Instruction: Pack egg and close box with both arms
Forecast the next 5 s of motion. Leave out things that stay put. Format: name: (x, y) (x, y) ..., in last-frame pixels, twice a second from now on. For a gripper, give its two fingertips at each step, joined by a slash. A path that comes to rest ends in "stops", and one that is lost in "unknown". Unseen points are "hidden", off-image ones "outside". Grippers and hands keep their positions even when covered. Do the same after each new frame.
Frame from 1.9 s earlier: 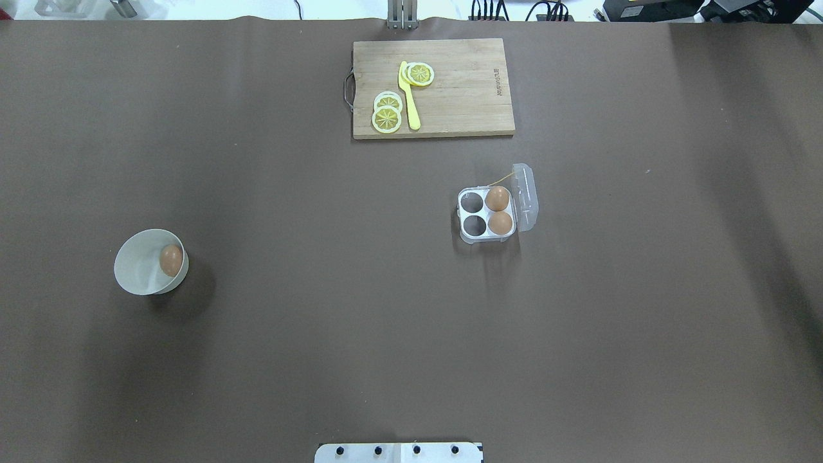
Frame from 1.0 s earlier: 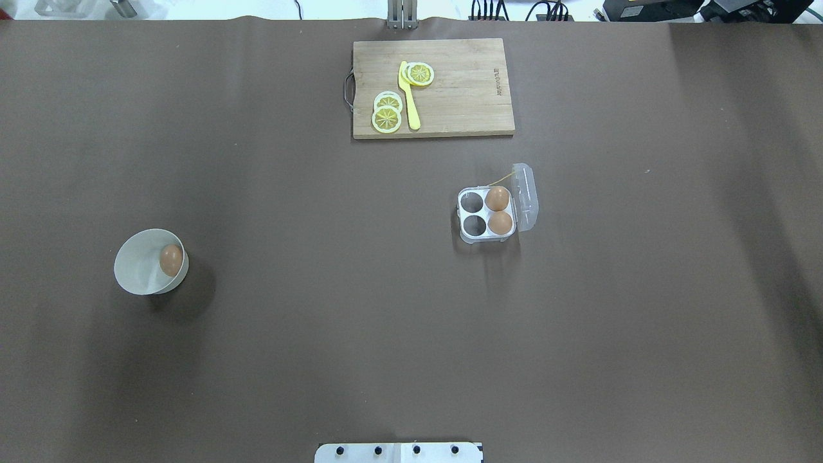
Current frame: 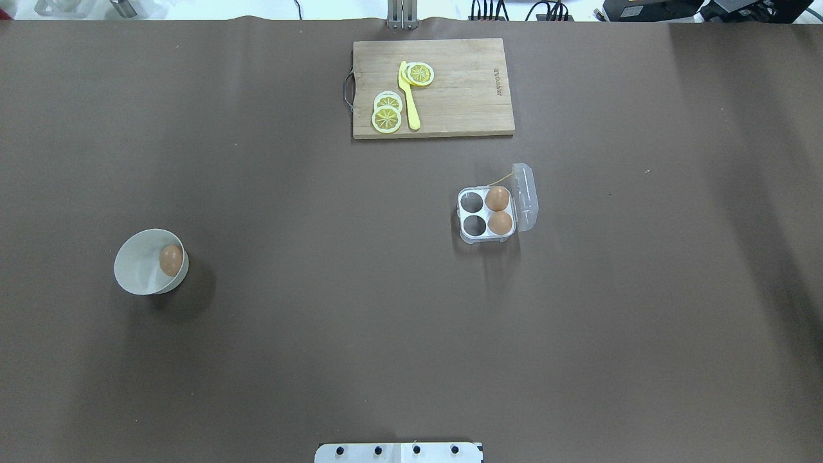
robot's left gripper: outside (34, 217)/(88, 207) (90, 240)/(140, 230) (122, 256)/(162, 249) (133, 258)/(169, 253) (141, 266)/(174, 261) (146, 265)/(177, 260) (147, 264)/(179, 259) (149, 264)/(180, 259) (154, 262)/(186, 258) (157, 263)/(186, 259)

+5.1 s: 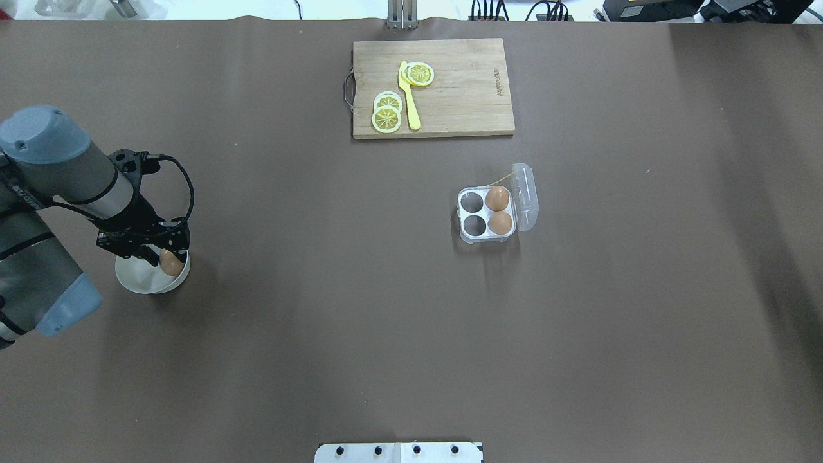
brown egg: (171, 261) (170, 251) (174, 240) (242, 217) (309, 194) (380, 190) (429, 206) (461, 198) (468, 201) (473, 201) (477, 202)
robot's left gripper: (158, 263)/(186, 259) (165, 262)/(188, 259) (159, 241)/(182, 240) (193, 214)/(216, 215) (282, 182)/(302, 188) (366, 191)/(384, 203) (419, 206)/(438, 220) (451, 196)/(470, 209) (456, 200)/(476, 213) (462, 201)/(482, 214) (466, 202)/(485, 215)

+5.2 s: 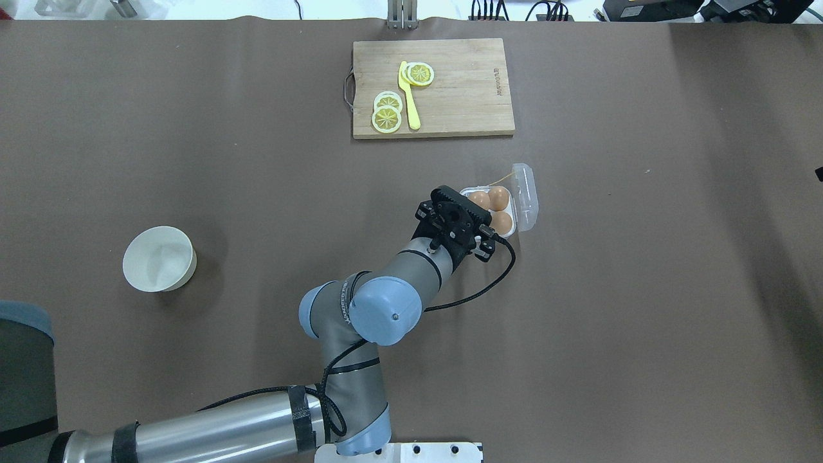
brown egg: (478, 203) (480, 206) (481, 210) hidden hidden hidden (476, 225) stops
robot's left gripper: (466, 203)/(486, 215) (467, 206)/(486, 219) (469, 208)/(488, 221) (471, 203)/(499, 222) (484, 191)/(525, 214) (455, 186)/(501, 201) (356, 152)/(405, 161) (179, 136)/(230, 142) (34, 144)/(91, 152) outside/(29, 163) outside/(20, 165)
robot's right gripper: (819, 176)/outside (818, 177)/outside (817, 177)/outside (817, 176)/outside (816, 175)/outside (816, 173)/outside (814, 166)/outside (810, 156)/outside (786, 147)/outside (721, 168)/(748, 166) (644, 195)/(644, 195)

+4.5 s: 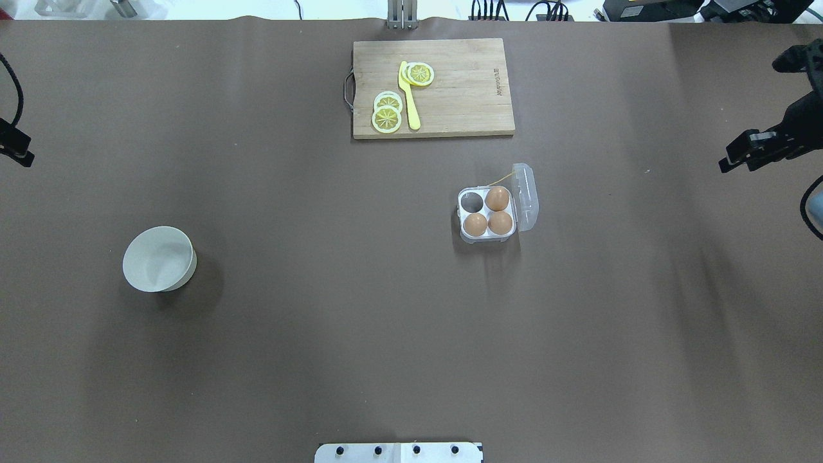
robot's left gripper: outside/(28, 163) outside/(20, 165) outside/(20, 164) outside/(20, 163) outside/(20, 163) outside/(16, 160) outside outside outside stops
robot's right gripper: (719, 169)/(746, 167) (642, 195)/(642, 195) (549, 213)/(549, 213) (493, 215)/(493, 215) (515, 183)/(515, 183) (640, 140)/(640, 140) (781, 125)/(781, 125) outside outside outside outside

